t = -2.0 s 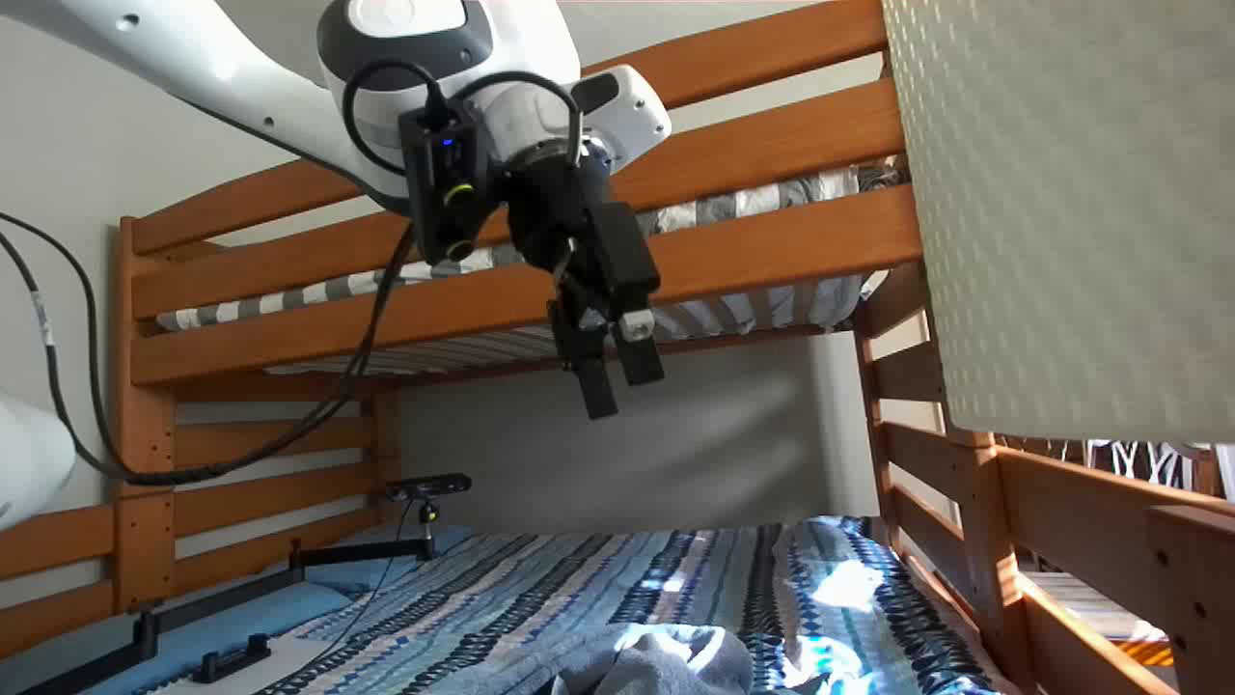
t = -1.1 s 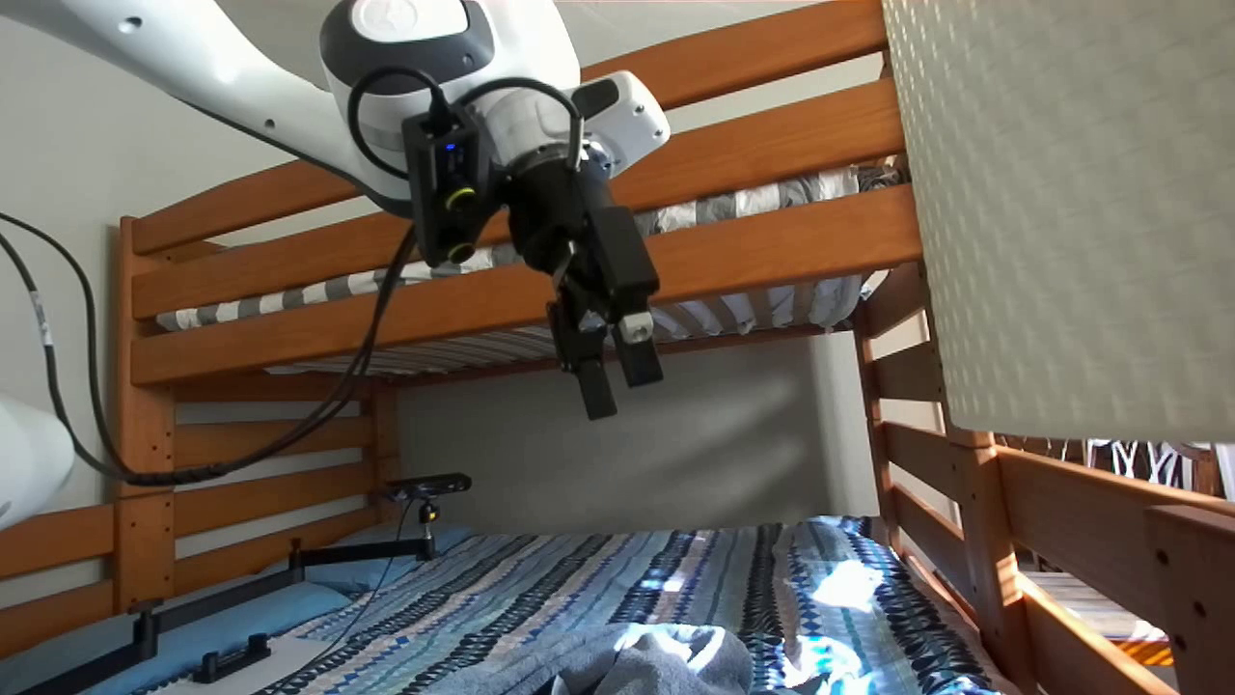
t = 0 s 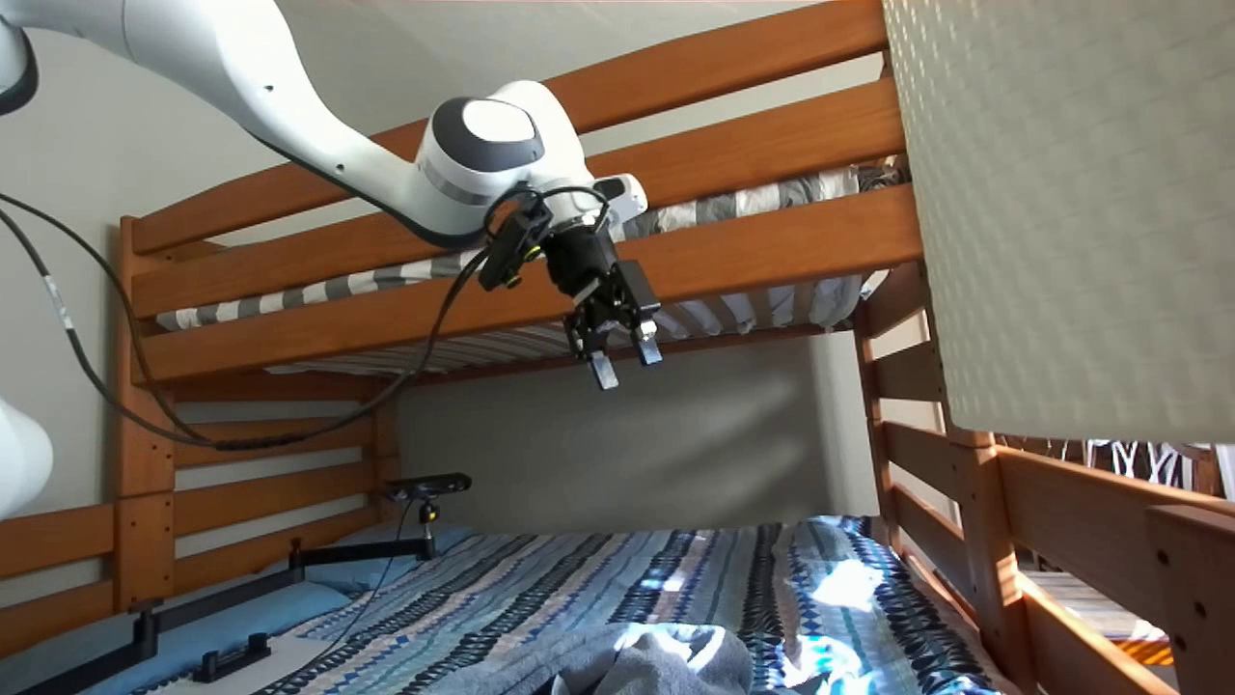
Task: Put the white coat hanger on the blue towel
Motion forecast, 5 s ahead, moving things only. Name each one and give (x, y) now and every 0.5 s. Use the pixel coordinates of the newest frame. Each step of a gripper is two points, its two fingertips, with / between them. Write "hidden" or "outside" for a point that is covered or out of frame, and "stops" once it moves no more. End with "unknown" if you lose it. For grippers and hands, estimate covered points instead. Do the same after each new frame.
gripper: (654, 362)/(615, 387) (671, 377)/(628, 389) (675, 378)/(631, 390) (705, 436)/(658, 439) (709, 520)/(662, 512) (690, 595)/(642, 578) (681, 635)/(632, 616) (681, 636)/(632, 616) (694, 656)/(644, 634) (746, 667)/(693, 646) (770, 673)/(714, 651)

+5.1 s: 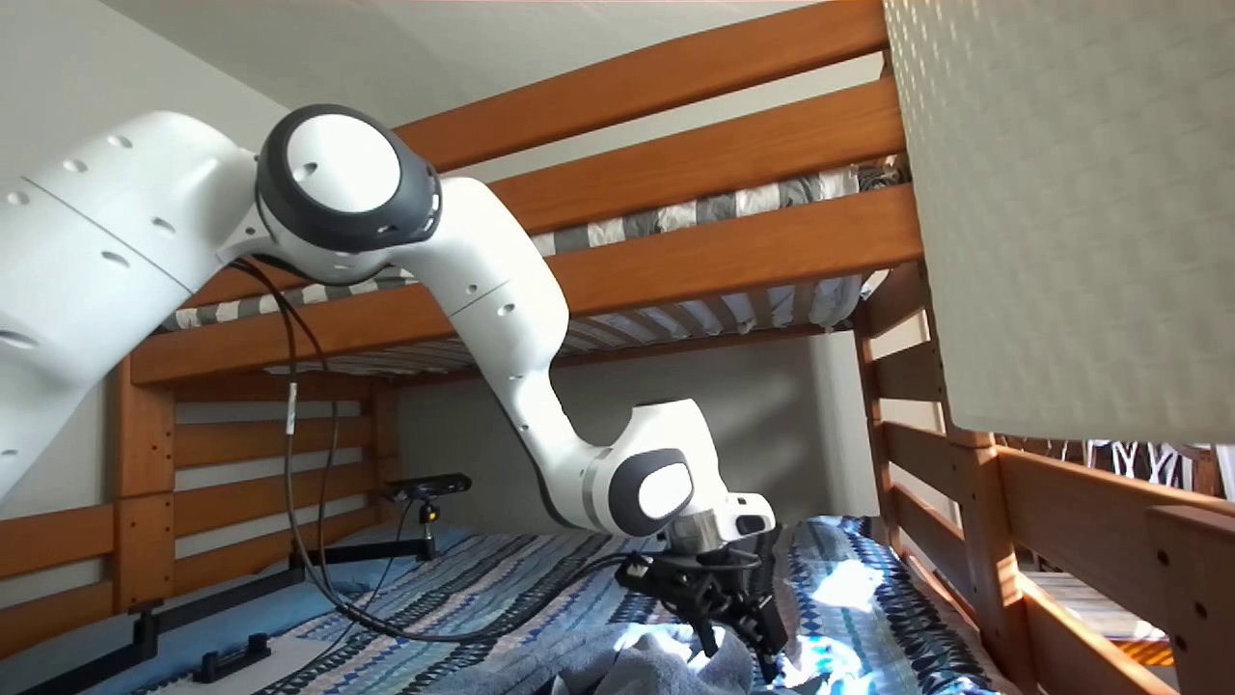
gripper: (770, 675)/(715, 654) (775, 682)/(719, 661) (783, 693)/(725, 672) outside/(734, 688) outside outside outside outside outside outside (842, 663)/(834, 662)

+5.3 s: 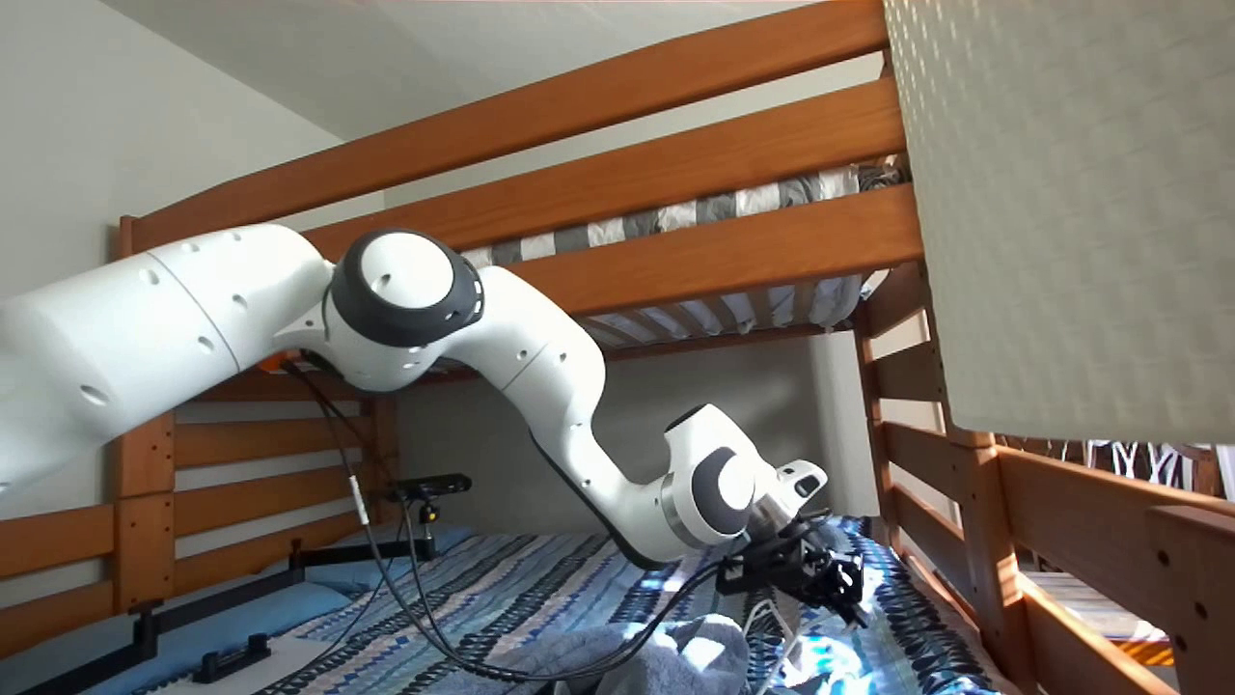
white coat hanger: (778, 666) (797, 623) (791, 622) (786, 594) (780, 567) (737, 557) (702, 585) (659, 608) (612, 629) (570, 645) (546, 653)
gripper: (862, 621)/(855, 623) (879, 552)/(873, 555) (870, 549)/(864, 552) (882, 505)/(876, 508) (873, 479)/(867, 482) (829, 502)/(823, 503) (813, 548)/(806, 548) (778, 590)/(771, 589) (740, 610)/(733, 609) (689, 619)/(682, 618) (669, 630)/(661, 628)

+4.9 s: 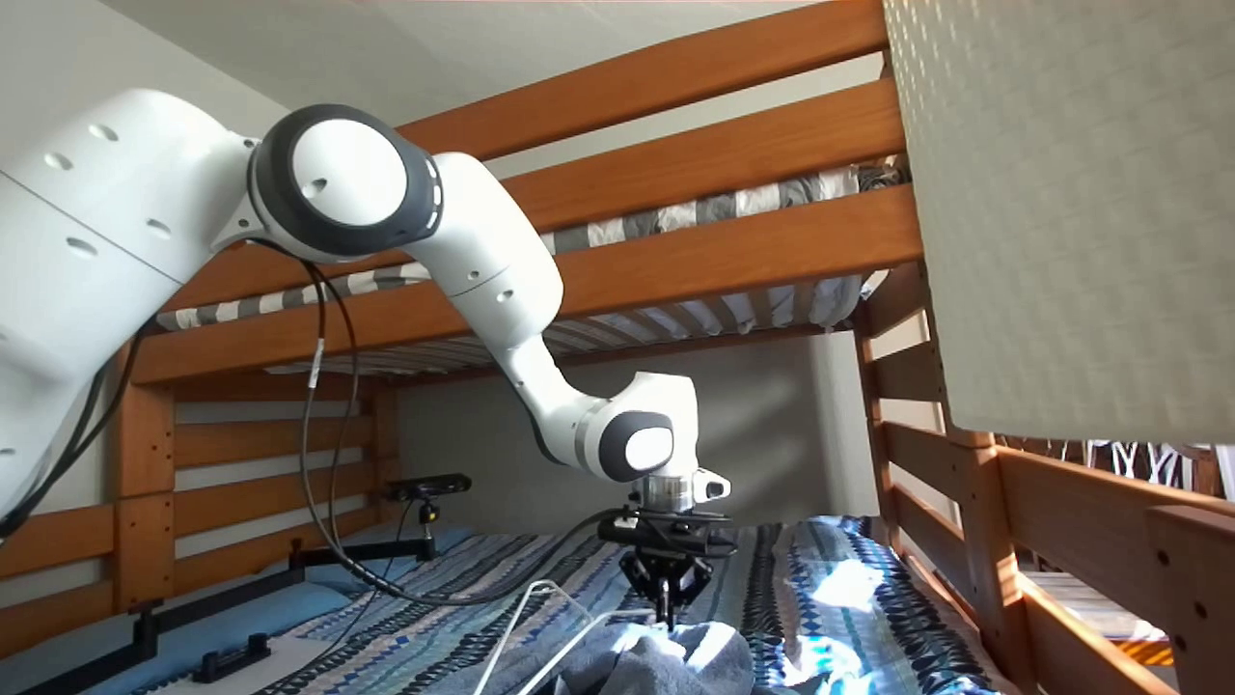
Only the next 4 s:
white coat hanger: (546, 651) (548, 664) (553, 677) (561, 682) stops
gripper: (672, 628)/(664, 626) (665, 629)/(657, 629) (658, 648)/(651, 649) (668, 649)/(642, 653) (676, 644)/(620, 649) (684, 614)/(623, 610) (663, 605)/(607, 586) stops

